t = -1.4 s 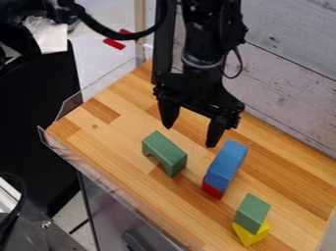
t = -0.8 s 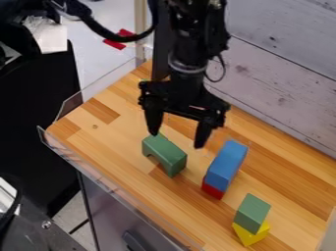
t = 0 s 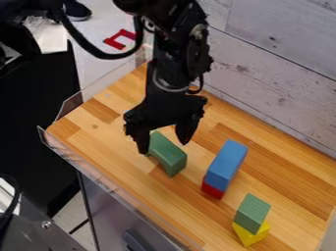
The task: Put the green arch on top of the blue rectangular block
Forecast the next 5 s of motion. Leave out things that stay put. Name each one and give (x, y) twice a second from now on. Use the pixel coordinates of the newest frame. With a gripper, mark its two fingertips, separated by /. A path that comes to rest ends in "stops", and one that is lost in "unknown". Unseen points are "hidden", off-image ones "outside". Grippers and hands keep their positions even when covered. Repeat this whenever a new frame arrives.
green arch block: (164, 154) (164, 154) (164, 154) (164, 154) (163, 155) (157, 141) (151, 127) (188, 96) (213, 110) (220, 115) (227, 133)
black robot gripper: (143, 154)/(184, 144) (149, 160)/(185, 145) (154, 166)/(185, 145) (156, 171)/(185, 150) (153, 175)/(182, 154) (144, 158)/(175, 144) (135, 141)/(168, 135) (169, 105)/(201, 112) (193, 115)/(224, 128) (199, 118)/(230, 134) (208, 135)/(237, 152)

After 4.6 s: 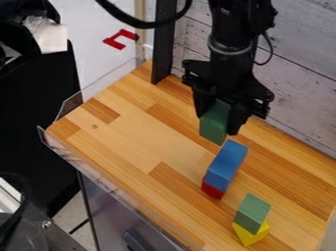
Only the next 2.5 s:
green arch block: (221, 116) (228, 137) (230, 148) stops
black robot gripper: (201, 118)/(232, 135) (210, 139)/(239, 156) (210, 151)/(240, 168) (208, 152)/(242, 169) (207, 145)/(246, 163) (206, 137)/(251, 157)

